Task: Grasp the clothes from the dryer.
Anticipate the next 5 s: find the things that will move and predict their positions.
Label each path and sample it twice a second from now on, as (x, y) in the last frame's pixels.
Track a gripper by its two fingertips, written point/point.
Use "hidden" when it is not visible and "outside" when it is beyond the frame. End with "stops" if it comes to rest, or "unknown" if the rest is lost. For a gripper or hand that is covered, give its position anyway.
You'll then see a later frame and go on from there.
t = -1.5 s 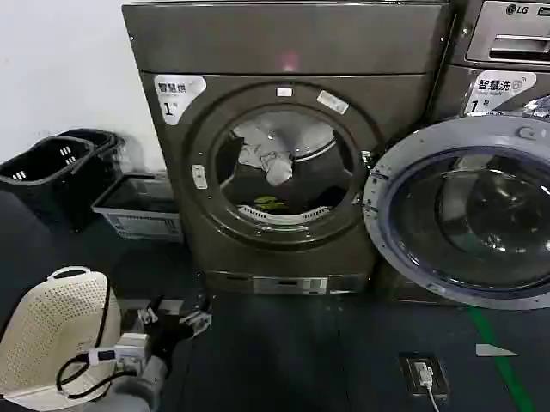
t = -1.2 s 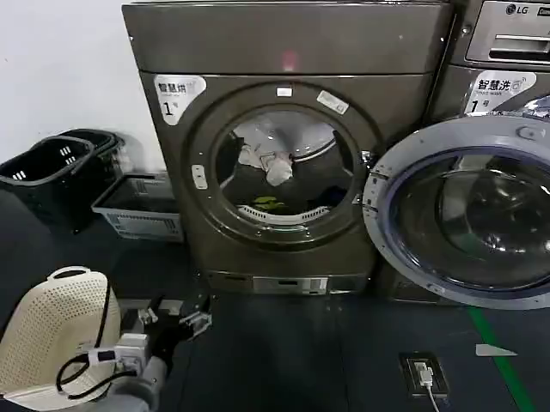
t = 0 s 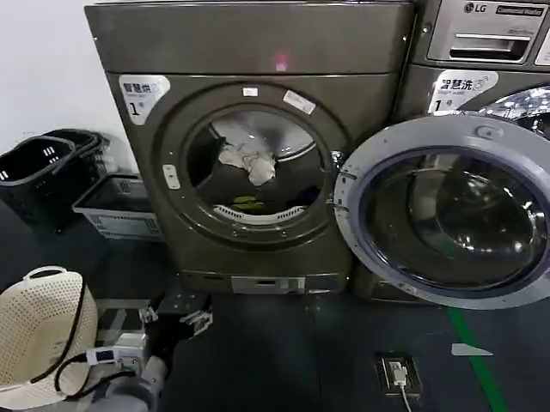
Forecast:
yellow and black garment: (247, 204) (236, 205) (228, 205) (228, 211) (223, 221) (218, 237) (217, 251) (212, 270) (212, 285) (212, 297) (212, 300)
robot gripper: (163, 294)/(209, 297) (164, 293)/(209, 297) (165, 293)/(210, 297) (163, 292)/(210, 296) (162, 294)/(208, 298) (163, 291)/(209, 295) (163, 292)/(210, 296) (164, 293)/(209, 298) (164, 293)/(208, 300) (160, 291)/(205, 295) (167, 270)/(206, 277)

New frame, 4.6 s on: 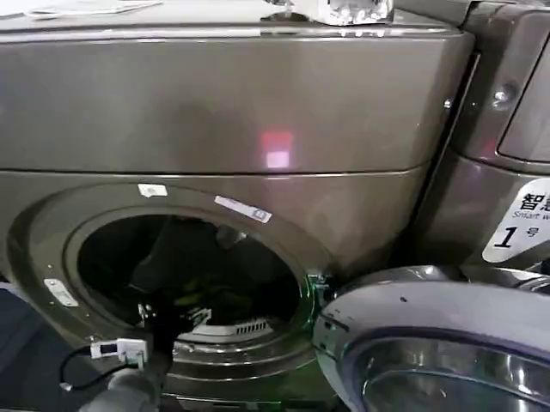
yellow and black garment: (212, 300) (212, 300) (212, 300) (212, 300) (212, 300) (212, 300) (212, 296) (219, 279) (228, 259) (224, 254) (221, 249)
robot gripper: (160, 291)/(205, 294) (168, 265)/(206, 273) (203, 246)/(218, 271) (211, 265)/(211, 291) (213, 274)/(208, 299) (210, 284)/(208, 299) (209, 283)/(209, 290) (212, 264)/(214, 269) (215, 242)/(219, 246) (208, 238)/(213, 240) (202, 233)/(207, 235)

